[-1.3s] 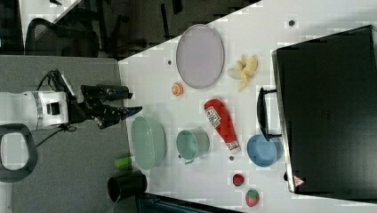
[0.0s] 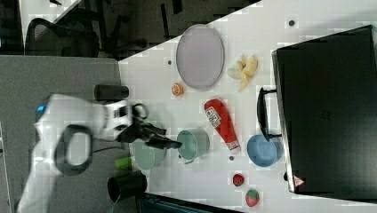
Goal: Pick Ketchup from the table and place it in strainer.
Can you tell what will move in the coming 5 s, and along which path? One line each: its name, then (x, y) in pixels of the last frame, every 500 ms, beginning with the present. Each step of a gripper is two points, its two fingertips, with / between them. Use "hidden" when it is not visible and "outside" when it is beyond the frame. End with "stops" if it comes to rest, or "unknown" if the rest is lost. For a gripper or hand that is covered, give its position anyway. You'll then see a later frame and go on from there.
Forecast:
red ketchup bottle: (221, 123) (221, 123) (221, 123) (221, 123) (216, 121) (208, 117) (183, 123) (155, 131) (128, 139) (139, 140) (148, 141)
black robot gripper: (181, 145)/(166, 132) (205, 132)/(198, 126) (217, 131)/(209, 125) (229, 129)/(220, 125) (227, 127)/(219, 123) (217, 123)/(210, 120) (191, 130)/(185, 127) (163, 138)/(158, 135) (135, 145)/(130, 144) (142, 145)/(136, 143) (144, 144)/(136, 139)

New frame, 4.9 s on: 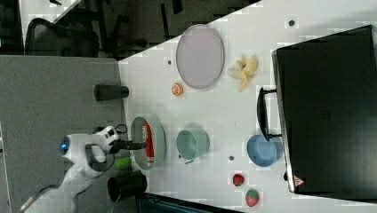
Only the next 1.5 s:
black robot gripper: (147, 145)/(140, 142) (134, 139)/(124, 130) (122, 133)/(109, 118) (115, 130)/(100, 111)

